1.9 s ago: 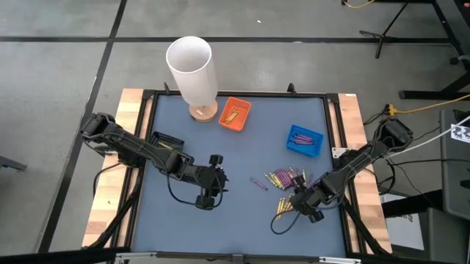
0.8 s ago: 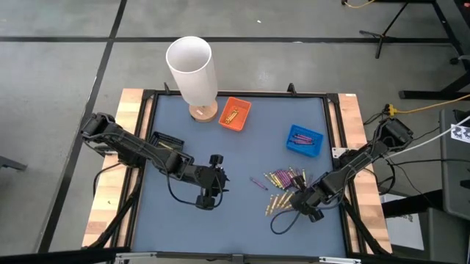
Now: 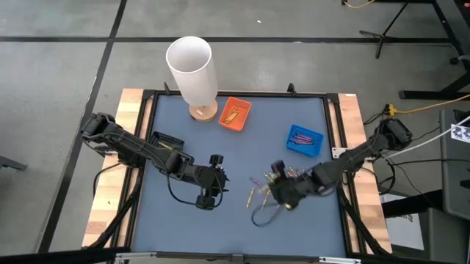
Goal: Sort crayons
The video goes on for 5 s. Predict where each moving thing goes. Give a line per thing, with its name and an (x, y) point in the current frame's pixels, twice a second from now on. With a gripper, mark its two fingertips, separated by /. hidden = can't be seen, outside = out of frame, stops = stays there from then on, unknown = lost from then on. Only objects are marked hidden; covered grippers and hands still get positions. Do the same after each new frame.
yellow crayon: (270, 190) (249, 139) (241, 115) (237, 112) (235, 115) stops
yellow crayon: (250, 198) (242, 194) (236, 193) (235, 193) (236, 193) hidden hidden hidden hidden hidden hidden
robot's left gripper: (230, 182)/(228, 190) (230, 182)/(228, 190) (234, 183)/(233, 191) (236, 183)/(235, 191) (236, 185)/(237, 193) (236, 184)/(239, 190) (238, 187)/(241, 193) (236, 186)/(240, 191) (235, 185)/(237, 190) stops
robot's right gripper: (269, 187)/(268, 185) (251, 139)/(251, 138) (245, 113)/(245, 111) (243, 113)/(243, 111) (245, 112)/(244, 106) (251, 101)/(251, 95) (259, 88)/(260, 82) (261, 95)/(262, 89) (263, 98)/(263, 92) stops

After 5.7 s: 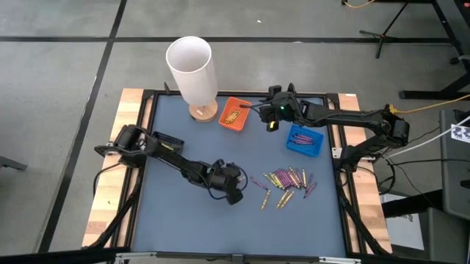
robot's left gripper: (239, 180)/(239, 180) (242, 142)/(242, 142) (234, 113)/(234, 113) (232, 108)/(233, 109) stops
robot's right gripper: (260, 107)/(260, 101) (268, 109)/(268, 103) (268, 121)/(268, 114) (266, 133)/(267, 128) (267, 153)/(267, 147) (279, 184)/(277, 178) (289, 202)/(285, 196) (289, 201)/(285, 195) stops

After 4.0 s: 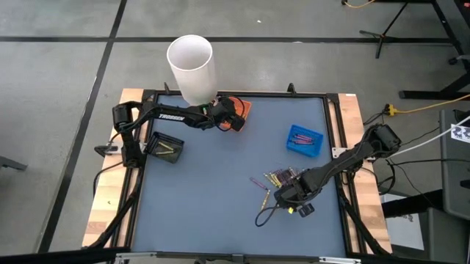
robot's left gripper: (232, 110)/(235, 112) (232, 110)/(235, 112) (232, 110)/(235, 112) (240, 117)/(242, 119) (244, 129)/(246, 132) (235, 165)/(236, 170) (226, 190)/(226, 194) (225, 189)/(225, 193) (225, 185)/(226, 190) (226, 185)/(226, 190) (230, 173)/(231, 177)
robot's right gripper: (291, 200)/(287, 195) (292, 200)/(288, 194) (291, 198)/(288, 194) (290, 196)/(290, 196) (287, 197)/(286, 197) (268, 185)/(268, 184) (251, 143)/(251, 142) (239, 113)/(239, 112) (240, 110)/(239, 109) (241, 112)/(239, 106) (247, 111)/(246, 106)

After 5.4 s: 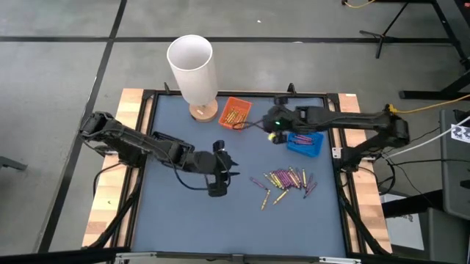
robot's left gripper: (239, 166)/(239, 173) (257, 158)/(255, 167) (265, 163)/(263, 171) (269, 170)/(267, 177) (274, 175)/(272, 182) (269, 172)/(267, 179) (268, 175)/(265, 180) (266, 177)/(265, 179) (263, 178)/(263, 179) (264, 177)/(264, 178) (262, 173)/(261, 174)
robot's right gripper: (268, 119)/(269, 113) (295, 149)/(297, 143) (300, 168)/(302, 161) (303, 176)/(306, 170) stops

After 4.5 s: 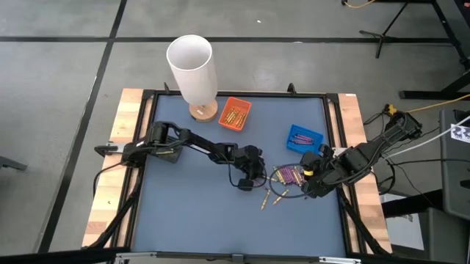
yellow-green crayon: (267, 176) hidden hidden hidden hidden hidden hidden (156, 147) stops
robot's left gripper: (264, 177)/(264, 178) (262, 173)/(261, 174) (226, 166)/(226, 166) (180, 147)/(180, 148) (164, 141)/(164, 142) (153, 143)/(153, 145) (152, 140)/(153, 146) (163, 142)/(164, 148) (167, 148)/(169, 155) (194, 150)/(195, 157) (204, 153)/(206, 160)
robot's right gripper: (302, 174)/(304, 168) (301, 174)/(304, 168) (300, 175)/(303, 169) (298, 176)/(301, 169) (298, 176)/(301, 170) (298, 176)/(301, 169) (298, 176)/(301, 169) (299, 176)/(302, 170) (313, 179)/(318, 175) (303, 179)/(308, 176) (306, 176)/(311, 173)

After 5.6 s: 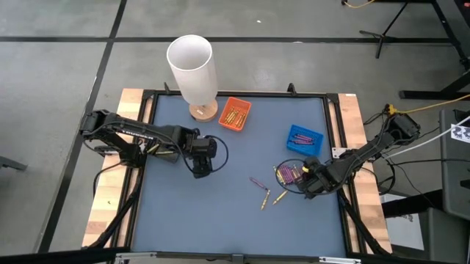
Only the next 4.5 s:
purple crayon: (258, 183) (258, 183) (258, 183) (258, 183) (258, 184) (256, 188) (253, 192) (251, 195) stops
yellow-green crayon: (279, 175) (279, 175) (279, 175) (277, 176) (268, 179) (259, 181) (255, 182) stops
yellow-green crayon: hidden hidden hidden hidden (286, 182) (276, 181) (265, 178) (260, 174) (256, 172) (255, 172)
robot's left gripper: (204, 153)/(206, 160) (204, 153)/(206, 160) (204, 153)/(206, 160) (206, 154)/(208, 160) (219, 159)/(220, 165) (237, 161)/(238, 168) (250, 176)/(249, 184) (254, 171)/(254, 179) stops
robot's right gripper: (305, 176)/(310, 173) (303, 176)/(308, 174) (304, 176)/(307, 175) (305, 176)/(306, 175) (297, 180)/(298, 179) (280, 177)/(280, 176) (267, 182)/(267, 181) (262, 174)/(262, 173) (258, 174)/(258, 173) (257, 174)/(257, 173)

